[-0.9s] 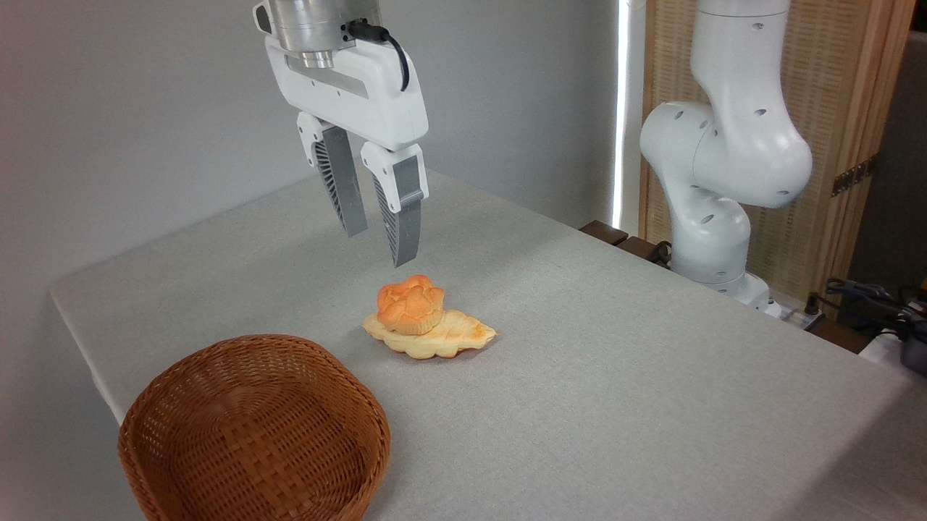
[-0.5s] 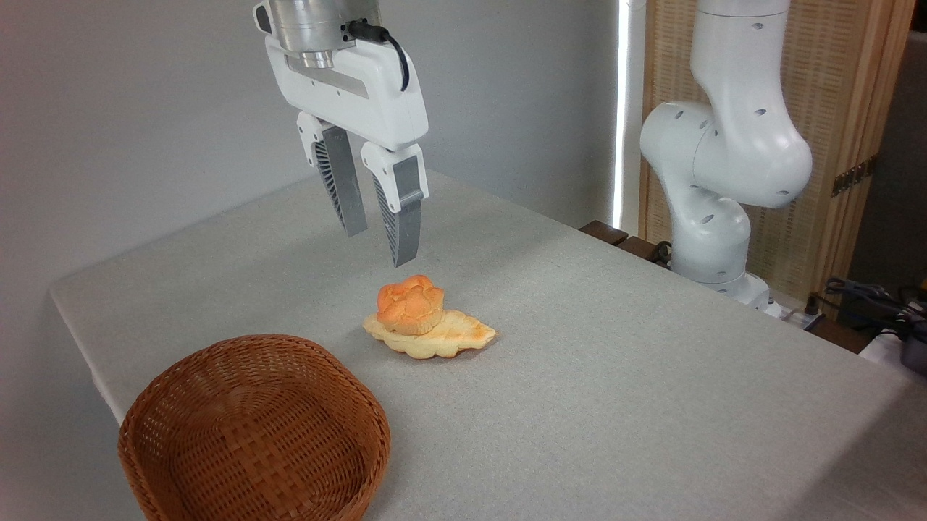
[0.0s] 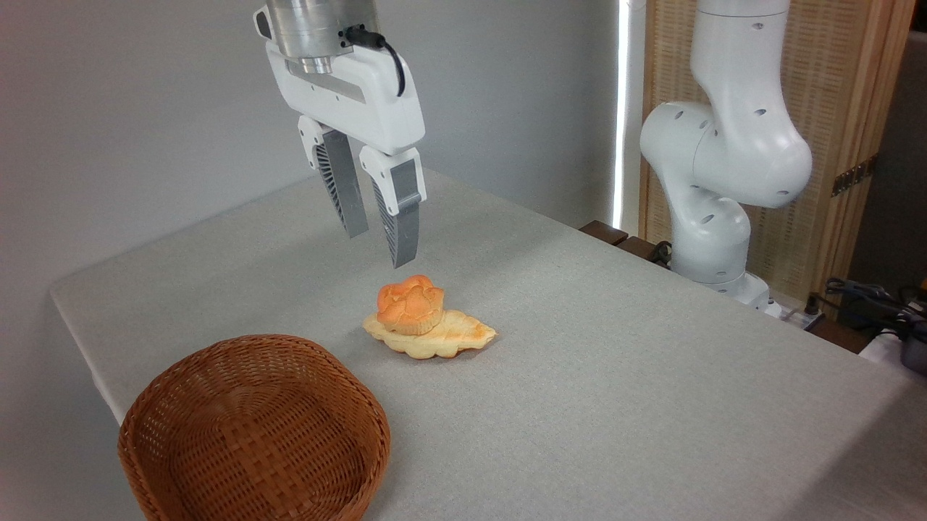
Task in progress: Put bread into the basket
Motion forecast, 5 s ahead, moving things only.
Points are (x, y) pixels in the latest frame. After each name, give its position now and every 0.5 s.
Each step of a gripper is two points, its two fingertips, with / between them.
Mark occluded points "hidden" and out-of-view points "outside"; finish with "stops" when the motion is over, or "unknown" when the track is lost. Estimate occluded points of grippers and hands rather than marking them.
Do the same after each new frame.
orange muffin-shaped bread: (410, 304) (410, 304) (412, 307) (416, 308) (419, 308) (419, 308) (403, 303) (323, 316) (262, 373) (251, 399) (249, 414)
robot gripper: (358, 234)/(404, 265) (362, 249)/(400, 281) (377, 273)/(405, 302) (391, 292)/(413, 318) (400, 300)/(417, 320) (401, 302)/(414, 317) (386, 294)/(396, 306) (308, 303)/(315, 315) (251, 360)/(254, 374) (275, 335)/(291, 354) (316, 287)/(351, 312)

